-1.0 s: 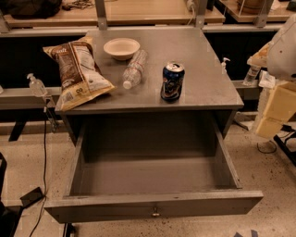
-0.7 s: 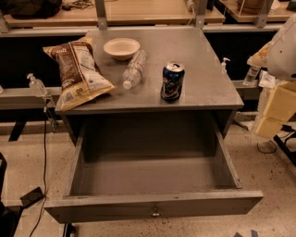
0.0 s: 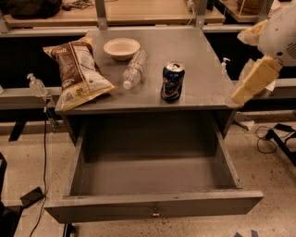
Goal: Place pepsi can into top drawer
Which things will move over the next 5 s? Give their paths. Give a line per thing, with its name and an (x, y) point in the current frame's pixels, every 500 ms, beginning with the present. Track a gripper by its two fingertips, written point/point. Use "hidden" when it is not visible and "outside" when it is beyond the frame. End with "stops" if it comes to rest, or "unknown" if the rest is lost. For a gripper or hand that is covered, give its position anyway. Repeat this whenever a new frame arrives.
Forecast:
blue pepsi can: (173, 82) (173, 82) (173, 82) (173, 82) (173, 82) (171, 83) (168, 85) (166, 86) (168, 84) (175, 85) (175, 86)
robot gripper: (230, 103)/(238, 37) (211, 78)/(225, 17) (182, 71)/(193, 16) (167, 79)/(179, 30) (158, 87)/(171, 43) (154, 94)/(168, 52) (154, 95)/(167, 62) (155, 92)/(166, 67) (158, 87)/(166, 65) (164, 90)/(170, 64) (165, 91)/(171, 65)

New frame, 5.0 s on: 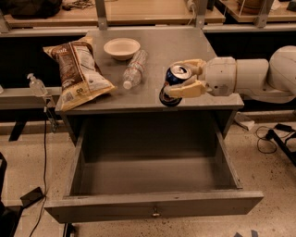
blue pepsi can: (175, 86) (176, 106) (176, 113) (173, 124) (168, 143) (170, 148) (172, 153) (174, 156) stops
robot gripper: (165, 91)/(171, 65) (165, 114)/(172, 87) (166, 121)/(172, 94) (163, 132)/(168, 106) (160, 150)/(161, 128) (162, 156)/(163, 133) (165, 162)/(165, 139) (166, 166)/(166, 143) (166, 166)/(166, 143) (168, 166)/(167, 138) (172, 170)/(171, 130)

